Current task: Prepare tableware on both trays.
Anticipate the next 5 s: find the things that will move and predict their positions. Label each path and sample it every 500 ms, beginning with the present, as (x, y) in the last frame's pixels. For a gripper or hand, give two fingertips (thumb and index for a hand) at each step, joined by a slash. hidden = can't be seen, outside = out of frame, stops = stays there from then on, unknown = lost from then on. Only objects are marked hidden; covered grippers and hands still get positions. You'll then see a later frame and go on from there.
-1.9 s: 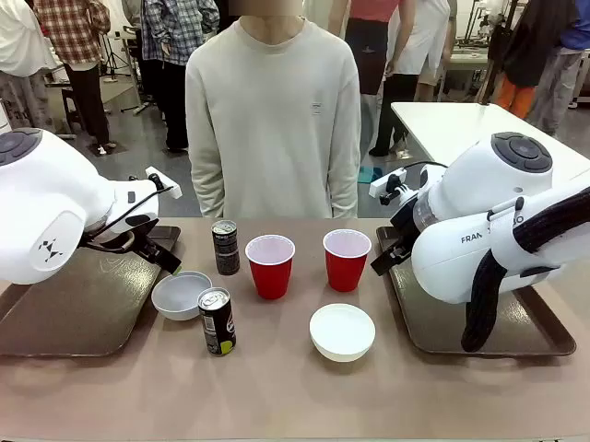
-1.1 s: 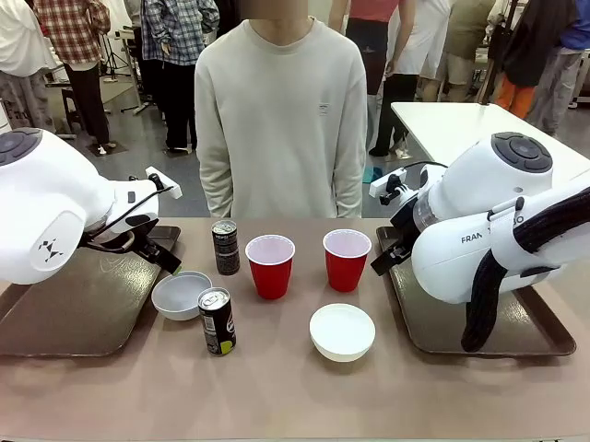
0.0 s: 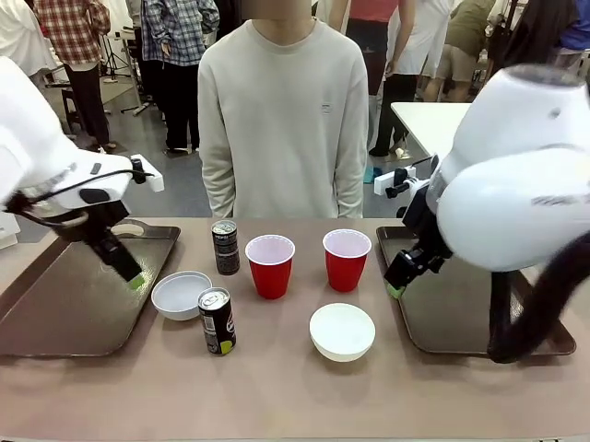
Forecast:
red plastic cup: (347, 260) (347, 260) (347, 260) (347, 260) (347, 260) (347, 260) (347, 260) (347, 260) (346, 260) (331, 200) (276, 108)
hand on the right: outside outside outside outside outside outside outside (324, 211)/(344, 225) (323, 246)/(370, 259) (340, 190)/(322, 213) (301, 108)/(253, 124)
robot's left gripper: (143, 280)/(116, 254) (115, 292)/(90, 263) (106, 262)/(88, 254) (42, 222)/(43, 247) (45, 233)/(34, 259) (33, 230)/(20, 254) (35, 232)/(22, 256) (35, 232)/(22, 257) (35, 232)/(22, 257) (39, 223)/(24, 244) (108, 223)/(71, 218)
robot's right gripper: (428, 268)/(392, 289) (457, 270)/(416, 294) (459, 262)/(434, 265) (545, 250)/(564, 209) (527, 262)/(528, 219) (515, 268)/(508, 230) stops

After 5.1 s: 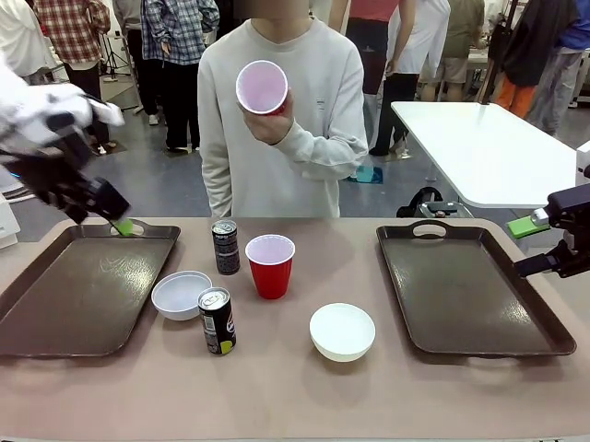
red plastic cup: (263, 88) (279, 106) (393, 192) (468, 239) stops
black soda can: (226, 248) (226, 248) (226, 248) (226, 248) (226, 248) (226, 248) (226, 248) (226, 248) (226, 248) (226, 248) (147, 229)
pale grey bowl: (182, 296) (182, 296) (182, 296) (182, 296) (183, 294) (187, 290) (188, 289) (176, 295) (143, 282) (89, 268) (84, 266)
hand on the left: outside outside outside outside outside outside outside outside (240, 202)/(206, 216) (242, 241)/(218, 248) (163, 222)/(132, 229)
hand on the right: (289, 91)/(239, 105) (303, 116)/(257, 125) (374, 188)/(407, 205) (443, 239)/(479, 236) (463, 206)/(473, 188) outside outside outside outside outside outside
robot's left gripper: (124, 230)/(84, 220) (171, 277)/(131, 262) (174, 274)/(135, 260) (186, 285)/(156, 275) (178, 285)/(164, 281) (168, 287)/(167, 286) (168, 284)/(166, 284) (154, 291)/(152, 290) (119, 282)/(117, 281) (70, 266)/(68, 266) (58, 263)/(56, 263)

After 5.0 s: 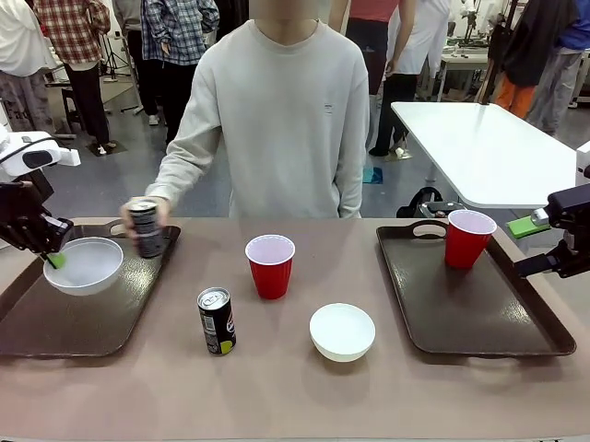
black soda can: (147, 229) (105, 252) stops
pale grey bowl: (84, 266) (43, 293) (41, 292) (79, 290) (95, 303) (94, 305) stops
hand on the left: (163, 222)/(132, 229) (119, 250)/(86, 249) (104, 176)/(101, 185) outside outside outside outside outside outside outside outside
hand on the right: outside outside outside outside outside outside outside outside outside (281, 206)/(281, 229) (221, 274)/(230, 307)
robot's left gripper: (58, 263)/(56, 263) (19, 281)/(17, 280) (17, 279)/(15, 279) (61, 285)/(59, 284) (78, 301)/(64, 298) (82, 296)/(50, 291) (69, 287)/(30, 280) (59, 280)/(14, 272) (34, 264)/(14, 265) (11, 284)/(25, 303) (0, 261)/(9, 292)
robot's right gripper: (517, 270)/(510, 232) (517, 270)/(510, 232) (517, 270)/(510, 232) (517, 270)/(510, 232) (517, 270)/(510, 232) (517, 270)/(510, 232) (517, 270)/(510, 232) (517, 270)/(510, 232) (517, 270)/(510, 232) (525, 270)/(512, 234) (515, 295)/(467, 269)

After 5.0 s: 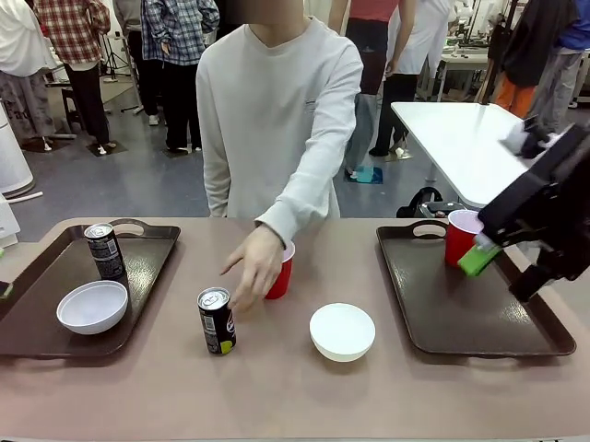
black soda can: (217, 321) (218, 320) (234, 173) (272, 100) (272, 98) hidden hidden hidden hidden hidden hidden
hand on the right: (221, 274)/(230, 307) (219, 294)/(211, 316) (251, 159)/(227, 178) (290, 96)/(255, 105) (294, 88)/(255, 102) outside outside outside outside outside outside
robot's right gripper: (515, 295)/(467, 269) (433, 272)/(375, 260) (427, 262)/(371, 262) (426, 260)/(370, 260) (386, 271)/(338, 277) (393, 277)/(346, 286) (464, 318)/(402, 332) (447, 316)/(388, 325) (409, 310)/(358, 309) (390, 314)/(342, 313) (376, 327)/(361, 327)

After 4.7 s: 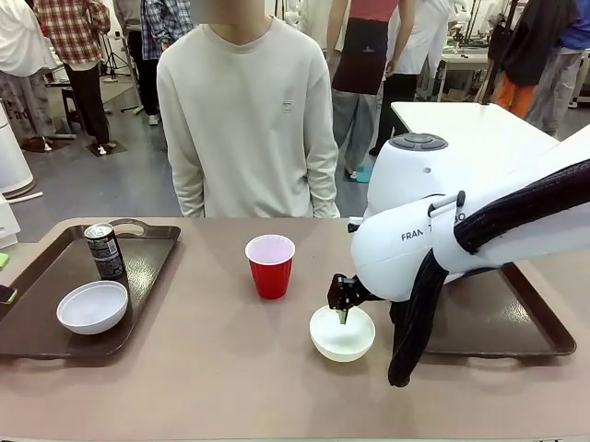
red plastic cup: (270, 266) (270, 266) (270, 266) (270, 266) (270, 266) (270, 266) (270, 263) (210, 240) (148, 226) (138, 238) (138, 238)
white bowl: (342, 332) (342, 332) (343, 329) (353, 309) (385, 286) (435, 287) (456, 286) (453, 295) (448, 309) (446, 315) (446, 315)
hand on the left: outside outside outside outside outside (279, 255)/(247, 274) (280, 252)/(251, 271) (227, 230)/(190, 246) (173, 218)/(128, 228) (168, 231)/(121, 238) outside
robot's right gripper: (385, 321)/(348, 321) (379, 329)/(359, 329) (371, 327)/(367, 327) (381, 310)/(379, 310) (426, 284)/(424, 284) (489, 278)/(486, 279) (486, 280)/(483, 281) (481, 284)/(479, 284) (482, 305)/(458, 307) (479, 301)/(456, 304) (506, 286)/(462, 293)

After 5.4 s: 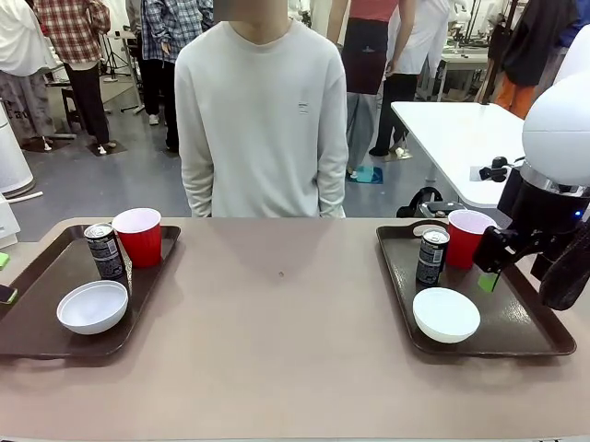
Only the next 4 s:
robot's right gripper: (535, 279)/(485, 288) (530, 283)/(481, 291) (530, 283)/(481, 291) (468, 297)/(432, 295) (412, 253)/(408, 212) (433, 220)/(453, 168) (453, 286)/(449, 244) (458, 279)/(456, 237) (457, 281)/(455, 238)

